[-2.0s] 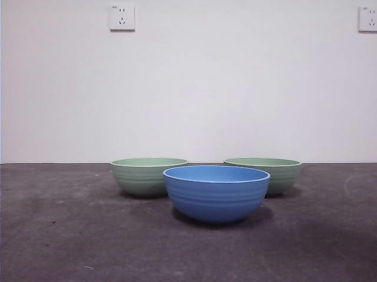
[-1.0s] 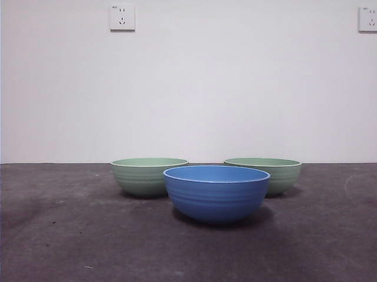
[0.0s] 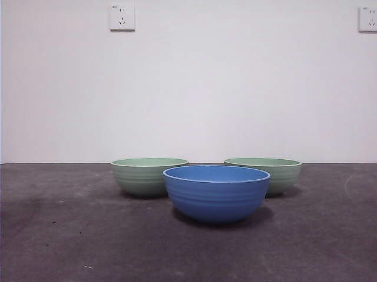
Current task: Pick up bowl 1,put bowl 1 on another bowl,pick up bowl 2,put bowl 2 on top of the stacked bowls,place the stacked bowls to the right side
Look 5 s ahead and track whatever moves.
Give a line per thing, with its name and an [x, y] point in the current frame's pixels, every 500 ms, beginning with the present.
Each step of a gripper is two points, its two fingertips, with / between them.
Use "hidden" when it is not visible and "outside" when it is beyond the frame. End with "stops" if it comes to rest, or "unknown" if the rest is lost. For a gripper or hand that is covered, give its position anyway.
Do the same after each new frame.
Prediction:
green bowl: [263, 177] [263, 177] [263, 177] [263, 177] [263, 177] [263, 177] [263, 176] [262, 164] [244, 128] [221, 155] [216, 177]
right gripper: outside outside outside [310, 62]/[364, 97] [290, 116]/[342, 137] [285, 146]/[322, 159] [291, 166]/[304, 169] [293, 157]/[297, 158] [279, 115]/[284, 116] [255, 138]/[259, 140] [250, 152]/[257, 154]

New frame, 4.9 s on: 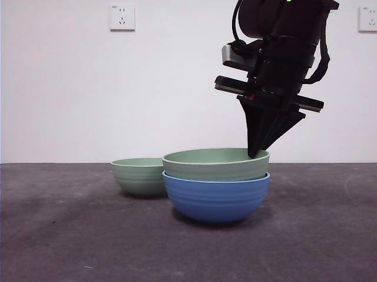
green bowl: [150, 177] [150, 177] [150, 177] [150, 177] [149, 177] [154, 159] [184, 98] [205, 145] [214, 165] stops
left gripper: outside outside [64, 88]/[108, 65] [97, 159]/[141, 151] [105, 171]/[128, 168] [118, 156]/[122, 156] [145, 95]/[150, 93] [167, 138]/[171, 137] [163, 134]/[187, 130] outside outside
right gripper: [252, 157]/[255, 159] [241, 113]/[267, 117] outside outside outside outside outside outside outside [232, 107]/[287, 125] [229, 164]/[282, 180]

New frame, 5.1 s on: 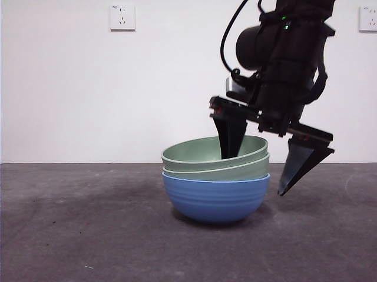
blue bowl: [217, 194] [214, 193] [228, 185] [293, 170] [297, 178] stops
green bowl: [217, 178] [213, 177] [227, 171] [293, 157] [297, 167] stops
green bowl: [214, 165] [213, 164] [227, 158] [293, 146] [297, 157] stops
right gripper: [229, 179]/[280, 195] [242, 176]/[269, 185] [260, 166]/[278, 172] [321, 156]/[336, 161] [323, 166]/[338, 176] [314, 148]/[345, 159] [335, 73]/[370, 85] outside outside outside outside

